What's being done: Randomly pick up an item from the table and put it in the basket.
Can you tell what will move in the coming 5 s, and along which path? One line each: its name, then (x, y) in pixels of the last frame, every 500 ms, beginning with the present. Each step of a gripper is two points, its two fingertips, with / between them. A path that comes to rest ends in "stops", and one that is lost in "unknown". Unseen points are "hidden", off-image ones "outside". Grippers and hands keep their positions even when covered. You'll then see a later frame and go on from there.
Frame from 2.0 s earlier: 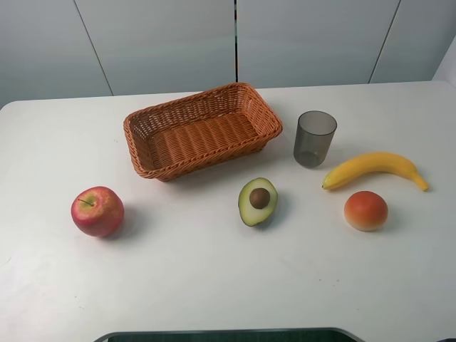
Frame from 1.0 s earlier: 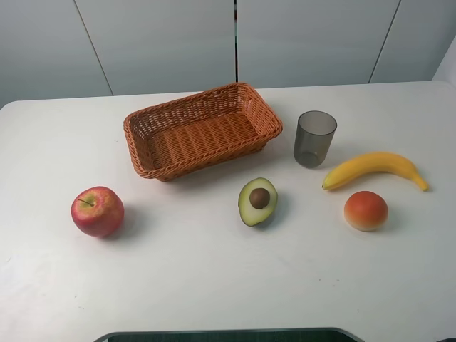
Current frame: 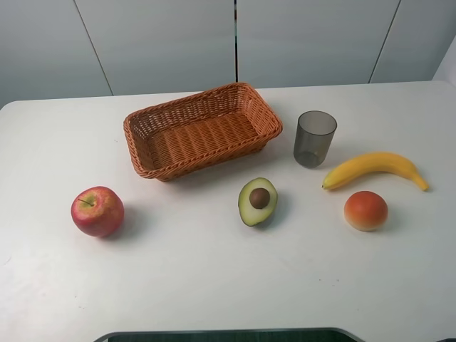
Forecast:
avocado half with pit: (258, 202) (258, 202) (258, 202) (258, 202) (258, 202) (258, 202) (258, 202) (258, 202) (259, 202) (261, 204) (268, 189)
black robot gripper: outside outside outside (315, 152)/(389, 150) (267, 171)/(335, 170) (220, 189)/(283, 191) (226, 196)/(284, 199) (230, 203)/(284, 206) (240, 205)/(276, 207) (243, 207)/(278, 208) (245, 194)/(286, 189)

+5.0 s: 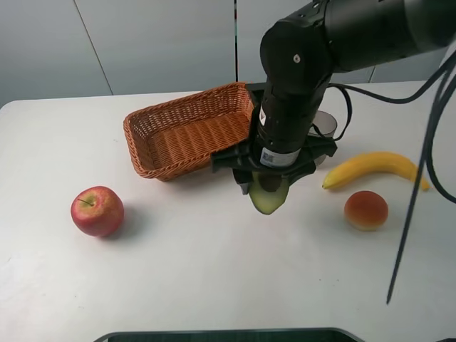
avocado half with pit: (269, 188) (265, 193) (241, 149) (223, 117) (216, 111) (215, 118) (215, 128) (215, 132) stops
black robot gripper: (245, 193)/(287, 187) (239, 202)/(283, 188) (217, 159)/(257, 145) (201, 126)/(237, 111) (198, 117)/(229, 103) (204, 117)/(242, 101) (213, 117)/(258, 102) outside outside outside outside

